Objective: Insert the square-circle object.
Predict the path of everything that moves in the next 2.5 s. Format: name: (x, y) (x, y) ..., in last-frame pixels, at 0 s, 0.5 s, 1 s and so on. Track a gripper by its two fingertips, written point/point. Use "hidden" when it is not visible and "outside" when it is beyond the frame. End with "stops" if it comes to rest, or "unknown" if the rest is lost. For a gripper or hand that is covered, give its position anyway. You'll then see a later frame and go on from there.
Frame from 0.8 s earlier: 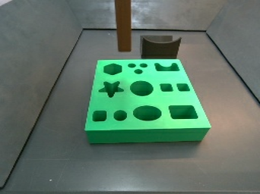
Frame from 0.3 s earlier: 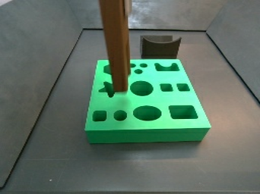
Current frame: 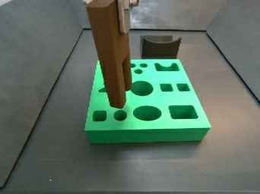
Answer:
brown square-circle peg: (113, 47) (108, 53) (104, 65) (103, 76) (103, 76) (96, 84)
green shape board: (145, 98) (145, 98) (145, 98) (145, 98) (145, 98) (139, 97)
robot gripper: (126, 32)/(104, 27) (121, 41)/(103, 32) (114, 58)/(102, 46) (106, 70)/(102, 57) (103, 73)/(105, 59) (93, 85)/(97, 70)

